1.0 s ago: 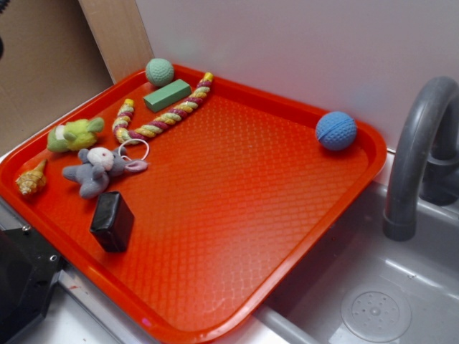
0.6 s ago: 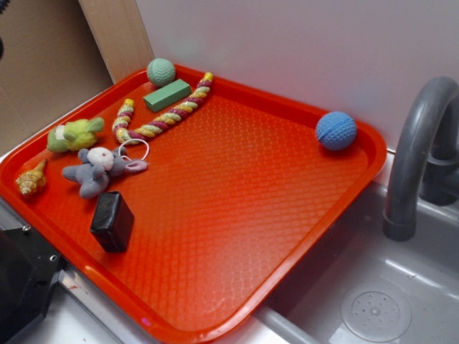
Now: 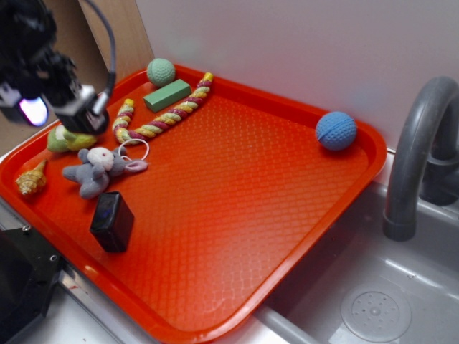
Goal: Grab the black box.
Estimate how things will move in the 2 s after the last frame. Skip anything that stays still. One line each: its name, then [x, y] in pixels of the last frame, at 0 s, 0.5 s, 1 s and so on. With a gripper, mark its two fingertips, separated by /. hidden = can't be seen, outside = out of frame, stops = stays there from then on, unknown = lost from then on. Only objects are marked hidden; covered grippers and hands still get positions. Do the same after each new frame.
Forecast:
black box: [112, 221] [113, 222] [115, 222] [108, 184] [89, 113]
robot's right gripper: [42, 117]/[89, 122] [75, 190]/[122, 189] [105, 230]/[155, 229] [115, 221]/[149, 224] [85, 112]/[100, 119]

